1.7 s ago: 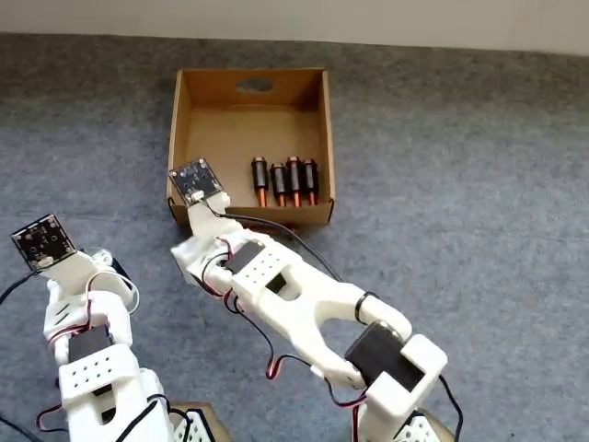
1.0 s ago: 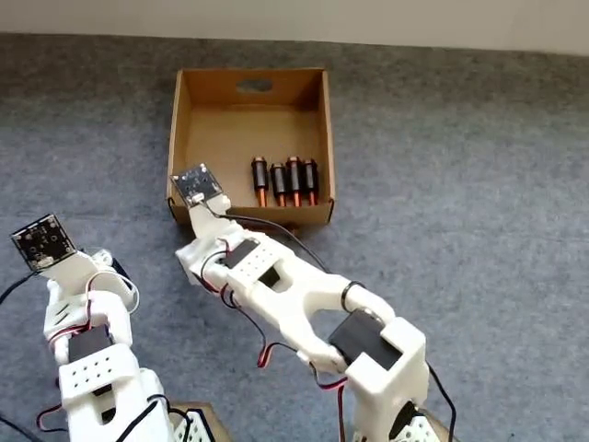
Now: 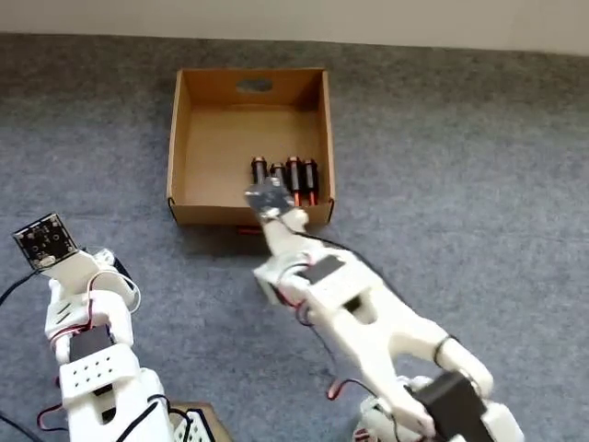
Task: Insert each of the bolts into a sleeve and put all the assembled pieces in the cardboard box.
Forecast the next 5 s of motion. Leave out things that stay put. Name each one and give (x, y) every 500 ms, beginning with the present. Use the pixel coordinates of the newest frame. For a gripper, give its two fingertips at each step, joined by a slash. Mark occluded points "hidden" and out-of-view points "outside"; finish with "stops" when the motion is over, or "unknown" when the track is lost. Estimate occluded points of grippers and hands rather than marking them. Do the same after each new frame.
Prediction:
left gripper: (95, 261)/(109, 258) (95, 261)/(109, 258) (95, 261)/(109, 258) (95, 261)/(109, 258) (95, 261)/(109, 258) (95, 261)/(109, 258) (95, 261)/(109, 258) (95, 261)/(109, 258) (95, 261)/(109, 258) (97, 260)/(113, 257) (119, 252)/(135, 252)
right gripper: (293, 289)/(306, 283) (334, 286)/(348, 281) (375, 282)/(390, 280) (385, 287)/(393, 275) (388, 293)/(391, 278) (385, 296)/(390, 282) (380, 300)/(388, 286) (378, 299)/(390, 289) (377, 300)/(388, 289) (379, 284)/(392, 276) (370, 264)/(387, 259)

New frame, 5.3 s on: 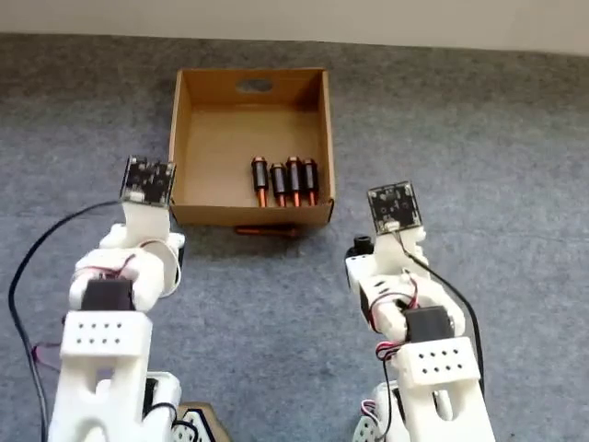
black sleeve: (364, 248) (374, 249) (384, 250) (379, 250) stops
left gripper: (147, 243)/(166, 245) (211, 239)/(231, 243) (274, 235)/(296, 241) (276, 235)/(297, 241) (260, 219)/(281, 222) (256, 225)/(275, 229) (255, 227)/(273, 230) (272, 231)/(291, 239) (275, 233)/(294, 239) (275, 233)/(294, 239) (274, 229)/(292, 234)
right gripper: (354, 252)/(373, 248) (364, 252)/(383, 250) (375, 252)/(394, 252) (370, 252)/(389, 252) stops

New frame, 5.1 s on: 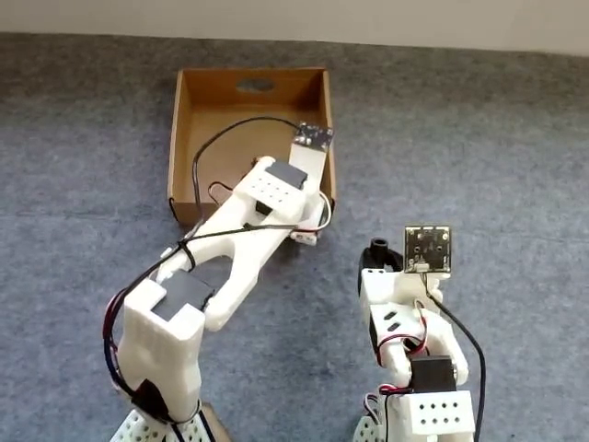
left gripper: (273, 227)/(292, 233) (273, 227)/(292, 233) (265, 229)/(283, 234) (257, 231)/(275, 235) (261, 230)/(280, 233) (264, 229)/(284, 232) (266, 230)/(284, 234) (264, 250)/(282, 255) (253, 236)/(269, 245) (252, 234)/(264, 249) (264, 237)/(273, 254)

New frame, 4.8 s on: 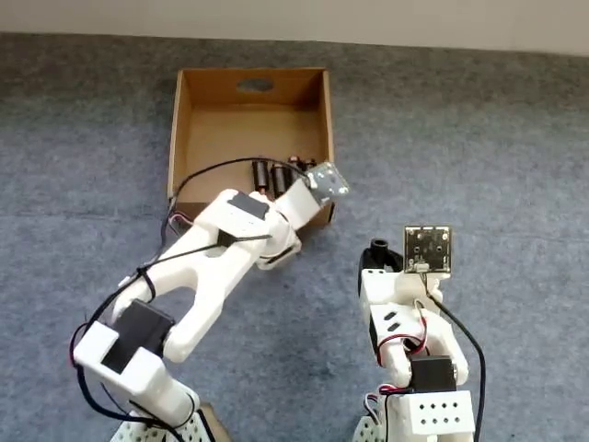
black sleeve: (378, 250) (378, 250) (378, 250) (378, 250) (378, 250) (378, 250) (378, 250) (378, 250) (378, 250) (361, 244) (317, 228)
left gripper: (260, 237)/(271, 252) (267, 237)/(273, 255) (263, 235)/(267, 253) (264, 239)/(267, 254) (271, 247)/(273, 255) (272, 256)/(276, 264) (253, 266)/(259, 273) (244, 272)/(250, 278) (235, 277)/(242, 284) (223, 261)/(232, 265) (207, 211)/(222, 209)
right gripper: (369, 252)/(388, 252) (369, 252)/(388, 252) (369, 252)/(388, 252) (369, 252)/(388, 252) (369, 252)/(388, 252) (369, 252)/(388, 252) (369, 252)/(388, 252) (369, 252)/(388, 252) (369, 252)/(388, 252) (351, 246)/(371, 244) (307, 229)/(328, 223)

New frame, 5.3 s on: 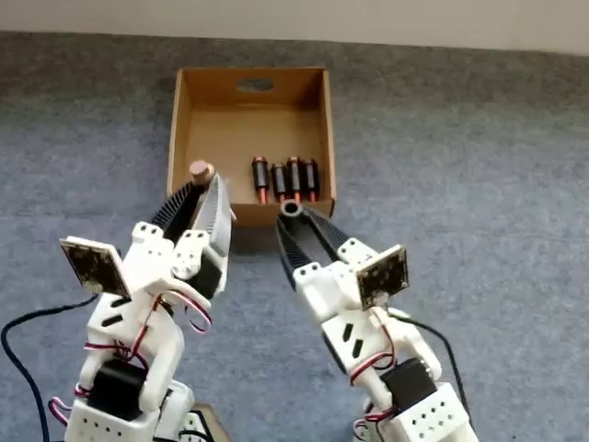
copper-colored bolt: (214, 191) (225, 183) (244, 173) (256, 168) (263, 160) (275, 157) (285, 163) (287, 164) (292, 168) (296, 177) (295, 179)
left gripper: (197, 181)/(216, 175) (207, 177)/(228, 170) (226, 163)/(248, 158) (238, 156)/(259, 151) (246, 147)/(266, 142) (259, 141)/(278, 137) (270, 148)/(289, 145) (272, 147)/(293, 145) (281, 153)/(304, 155) (287, 166)/(311, 169) (287, 167)/(311, 171)

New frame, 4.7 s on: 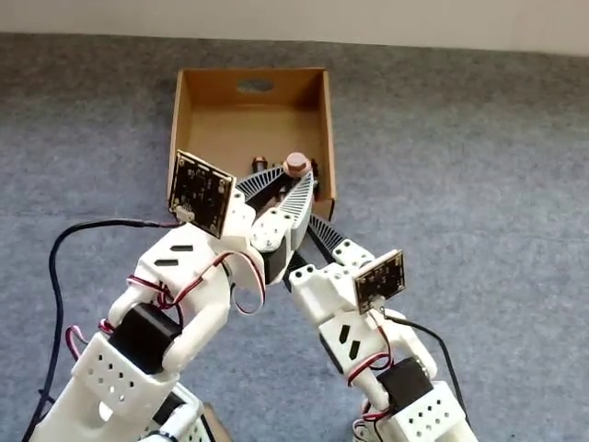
copper-colored bolt: (295, 180) (295, 178) (271, 157) (271, 175) (274, 176) (276, 183) (278, 191) (280, 199) (288, 205) (285, 207) (286, 216)
left gripper: (286, 169)/(311, 173) (287, 166)/(311, 169) (260, 144)/(285, 144) (260, 164)/(286, 164) (264, 165)/(290, 165) (266, 171)/(291, 172) (268, 181)/(292, 183) (270, 189)/(294, 193) (277, 195)/(302, 203) (271, 202)/(295, 208) (240, 212)/(265, 215)

